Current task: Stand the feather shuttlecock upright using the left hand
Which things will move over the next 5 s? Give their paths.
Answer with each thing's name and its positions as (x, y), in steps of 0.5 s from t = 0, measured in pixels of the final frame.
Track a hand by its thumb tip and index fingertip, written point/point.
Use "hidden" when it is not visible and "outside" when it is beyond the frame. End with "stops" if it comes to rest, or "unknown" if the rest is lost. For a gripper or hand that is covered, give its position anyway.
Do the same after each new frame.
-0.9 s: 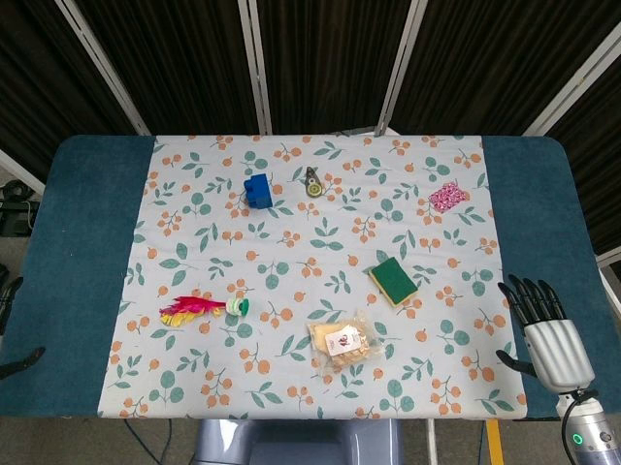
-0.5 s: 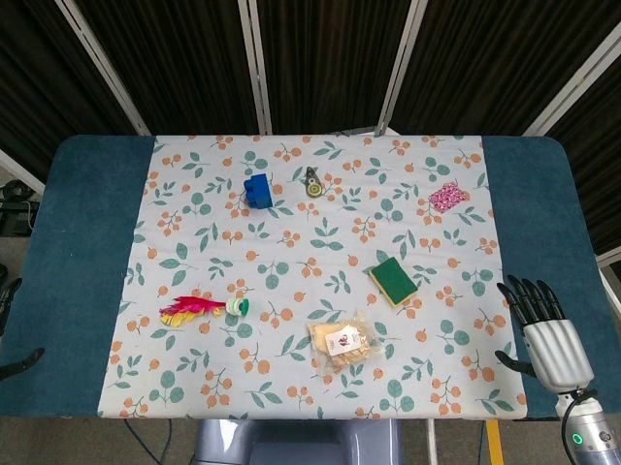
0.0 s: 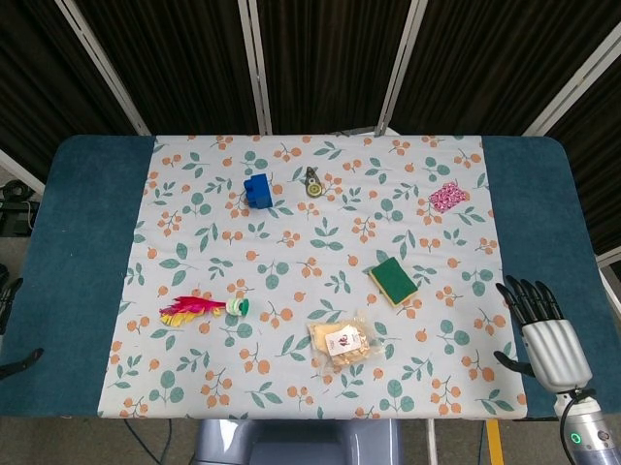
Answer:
red and yellow feather shuttlecock: (204, 309) (204, 309) (204, 309) (204, 309) (204, 309) (206, 308) (205, 303) (202, 289) (216, 271) (229, 276) (239, 284)
left hand: (43, 350)/(21, 279) (73, 324)/(68, 283) (111, 319)/(109, 290) (146, 315)/(145, 296) (163, 317)/(162, 302) (167, 312)/(167, 305) (168, 302)/(167, 296) (171, 277)/(172, 272) (201, 261)/(203, 257) (222, 267)/(225, 263) (232, 274)/(235, 270)

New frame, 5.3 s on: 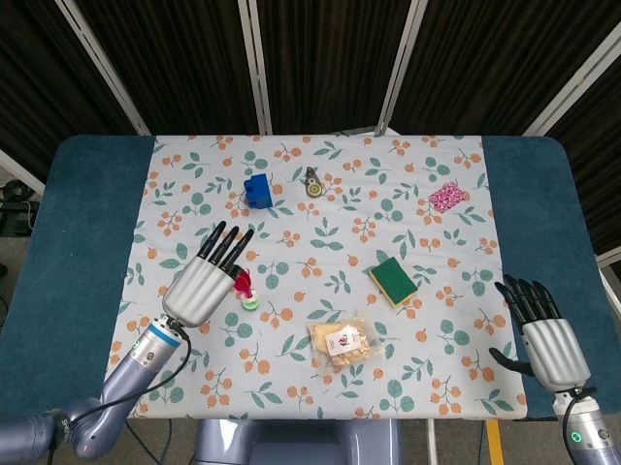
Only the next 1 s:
red and yellow feather shuttlecock: (244, 289) (250, 299) (247, 304)
left hand: (237, 277)/(240, 273) (246, 285)/(252, 257) (189, 287)/(197, 230)

